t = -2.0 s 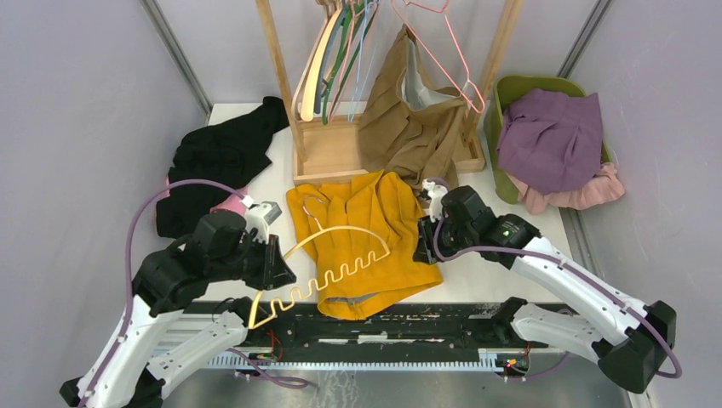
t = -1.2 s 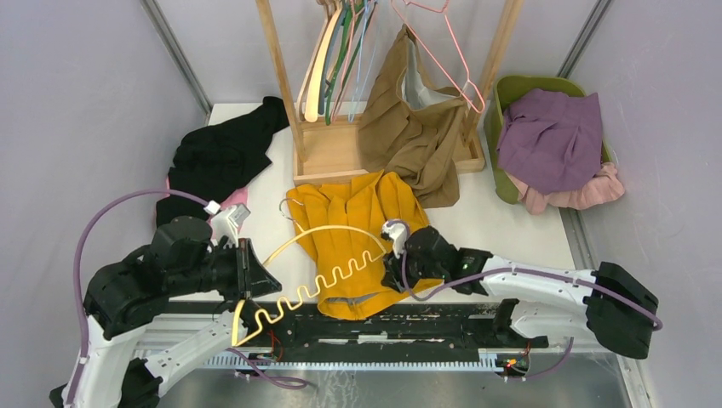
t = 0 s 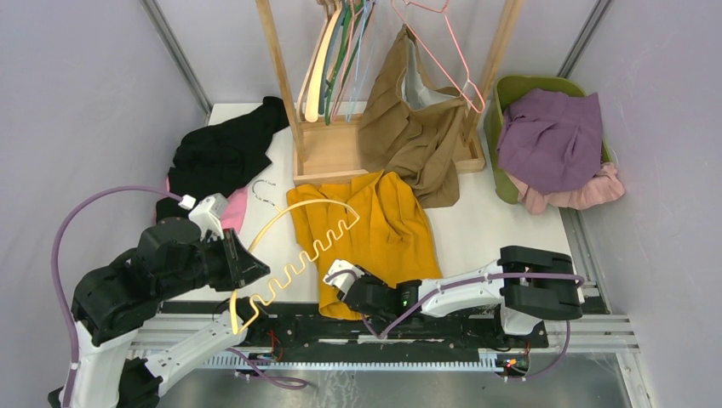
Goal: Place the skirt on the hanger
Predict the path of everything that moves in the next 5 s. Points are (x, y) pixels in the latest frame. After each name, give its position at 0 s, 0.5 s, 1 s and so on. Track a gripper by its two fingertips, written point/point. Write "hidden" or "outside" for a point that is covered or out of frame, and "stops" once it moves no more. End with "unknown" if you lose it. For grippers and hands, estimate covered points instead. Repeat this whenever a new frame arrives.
yellow wavy hanger: (289, 256) (289, 256) (289, 256) (289, 256) (289, 256) (291, 258) (292, 263) (300, 270) stops
robot's left gripper: (267, 268)/(269, 268) (267, 268)/(269, 268) (268, 268)/(270, 268) (268, 268)/(270, 268) (268, 268)/(270, 268) (270, 270)/(272, 270) (269, 278)/(271, 277) (277, 293)/(279, 293) (280, 301)/(282, 301) stops
robot's right gripper: (354, 293)/(361, 280) (359, 298)/(368, 282) (362, 291)/(369, 280) (363, 279)/(373, 267) (369, 267)/(372, 263) (369, 258)/(369, 258) (380, 236)/(380, 236) (372, 222)/(372, 222) (370, 215)/(370, 215) (377, 229)/(377, 229) (377, 229)/(377, 229)

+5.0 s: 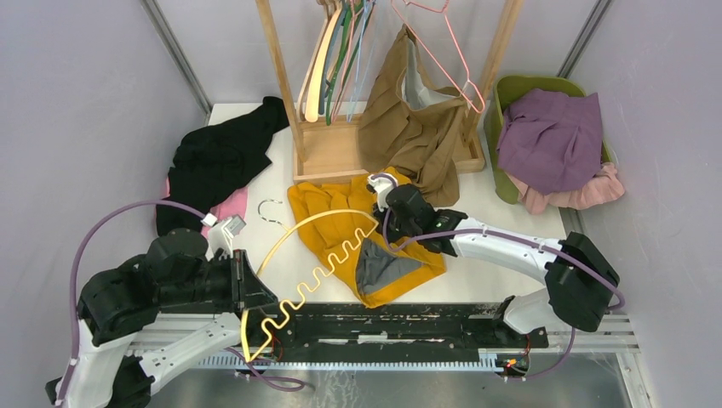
yellow wavy hanger: (301, 274) (300, 278) (298, 283) (306, 294) (322, 282) (334, 273) (330, 265) (316, 258) (307, 257) stops
robot's left gripper: (276, 299)/(278, 299) (278, 303)/(280, 303) (270, 313)/(272, 313) (279, 322)/(281, 322) (302, 310)/(304, 310) (319, 295)/(320, 294) (319, 282)/(320, 281) (302, 272)/(303, 270) (296, 276)/(298, 274) stops
robot's right gripper: (377, 228)/(377, 228) (373, 216)/(373, 216) (379, 225)/(379, 225) (372, 205)/(372, 205) (352, 206)/(352, 206) (358, 206)/(358, 206) (357, 209)/(357, 209) (332, 260)/(332, 260) (353, 231)/(363, 224) (336, 223)/(343, 214) (335, 214)/(343, 206)

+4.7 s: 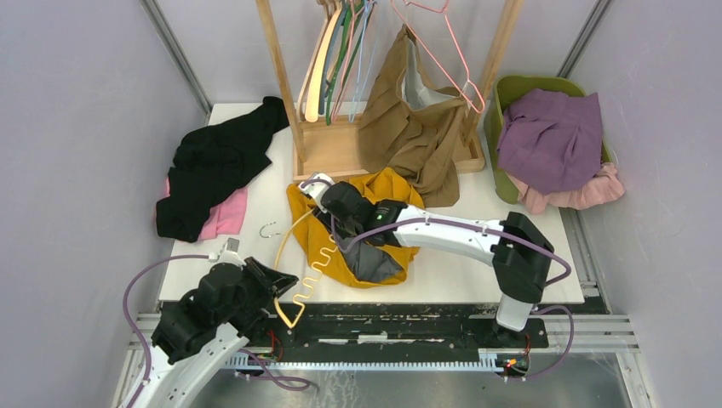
mustard yellow skirt: (357, 225) (357, 225) (357, 225) (357, 226) (358, 228) (358, 223) (342, 214) (332, 209) (324, 205) (317, 201) (313, 194)
yellow wavy hanger: (306, 259) (306, 259) (306, 259) (306, 259) (320, 256) (325, 247) (315, 236) (310, 227) (307, 218) (303, 209) (301, 200)
robot's left gripper: (294, 279)/(296, 277) (294, 279)/(295, 278) (294, 279)/(295, 278) (296, 280)/(297, 278) (308, 281)/(309, 279) (319, 265)/(321, 264) (310, 254)/(311, 252) (304, 249)/(306, 248) (306, 234)/(307, 233) (304, 224)/(306, 223) (304, 216)/(306, 215)
robot's right gripper: (333, 223)/(340, 214) (342, 204)/(350, 197) (342, 210)/(348, 202) (346, 209)/(346, 209) (358, 193)/(358, 193) (348, 221)/(348, 221) (362, 244)/(362, 244) (349, 259)/(349, 259) (318, 269)/(318, 269) (308, 277)/(308, 277) (294, 278)/(294, 278)

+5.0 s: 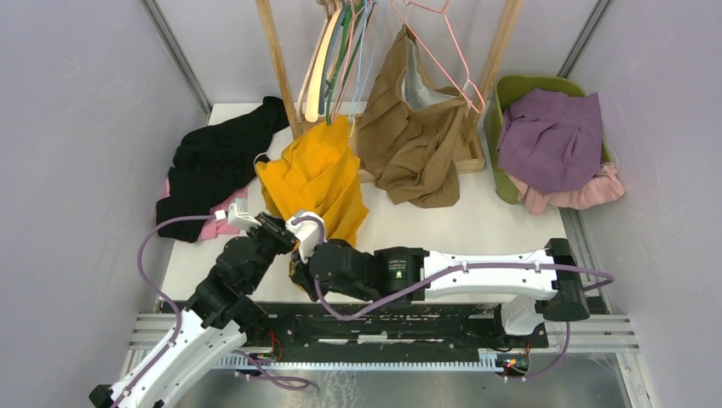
mustard yellow skirt: (312, 194) (321, 197) (338, 218) (352, 237) (370, 253) (375, 257) stops
yellow wavy hanger: (301, 200) (307, 204) (321, 225) (340, 242) (364, 268) (372, 277) stops
robot's left gripper: (304, 215)/(306, 215) (315, 218)/(316, 217) (329, 235)/(331, 235) (349, 257)/(351, 257) (365, 282)/(367, 283) (364, 285)/(366, 286) (365, 285)/(367, 287) (367, 288)/(369, 289) (366, 288)/(368, 290) (364, 288)/(366, 290) (367, 281)/(375, 288)
robot's right gripper: (292, 278)/(292, 278) (292, 236)/(292, 236) (340, 214)/(340, 214) (386, 240)/(386, 240) (411, 246)/(418, 245) (397, 247)/(408, 241) (380, 262)/(392, 252) (382, 244)/(397, 234) (377, 247)/(394, 237) (386, 244)/(388, 243) (392, 250)/(393, 250)

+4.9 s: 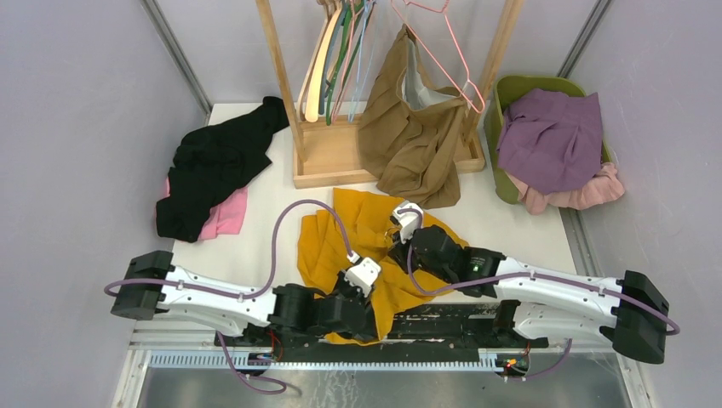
mustard yellow skirt: (378, 259) (380, 261) (381, 261) (381, 261) (381, 261) (385, 262) (388, 253) (408, 242) (415, 234) (402, 241) (393, 257)
yellow wavy hanger: (376, 280) (378, 281) (379, 281) (379, 281) (379, 281) (386, 272) (394, 244) (409, 233) (415, 226) (408, 230) (404, 249)
robot's left gripper: (364, 285)/(371, 290) (360, 282)/(371, 288) (331, 303)/(349, 307) (331, 316)/(344, 320) (340, 321)/(340, 321) (358, 286)/(358, 286) (375, 232)/(375, 232) (365, 222)/(365, 222) (355, 208)/(355, 208) (371, 205)/(371, 205) (394, 249)/(395, 249)
robot's right gripper: (391, 249)/(391, 249) (394, 251)/(395, 250) (397, 251)/(398, 250) (397, 252)/(399, 251) (397, 252)/(399, 251) (400, 246)/(401, 245) (408, 211)/(409, 210) (427, 200)/(429, 199) (431, 192)/(432, 191) (423, 190)/(424, 189) (415, 223)/(417, 222)

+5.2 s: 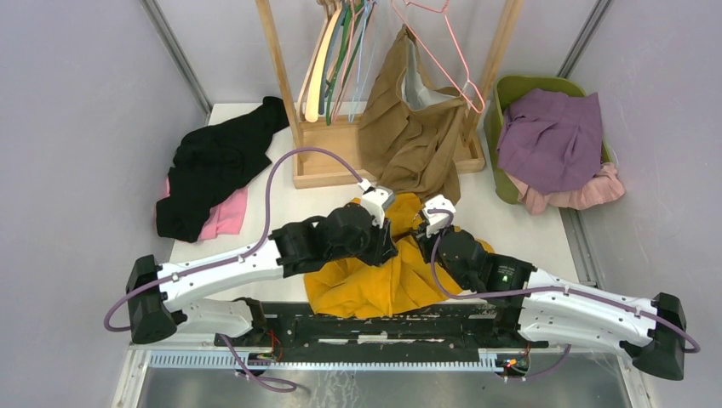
robot's left gripper: (393, 249)/(397, 252) (380, 252)/(396, 262) (345, 251)/(375, 262) (345, 258)/(373, 270) (364, 259)/(385, 272) (380, 272)/(383, 275) (362, 249)/(383, 265) (329, 279)/(353, 292) (334, 285)/(359, 299) (354, 288)/(358, 290) (353, 283)/(353, 283)
robot's right gripper: (414, 230)/(415, 229) (408, 238)/(409, 238) (407, 239)/(408, 239) (407, 241)/(409, 241) (401, 245)/(403, 244) (401, 245)/(403, 244) (399, 246)/(400, 245) (404, 245)/(405, 244) (405, 245)/(406, 244) (406, 245)/(407, 244) (407, 238)/(409, 237)

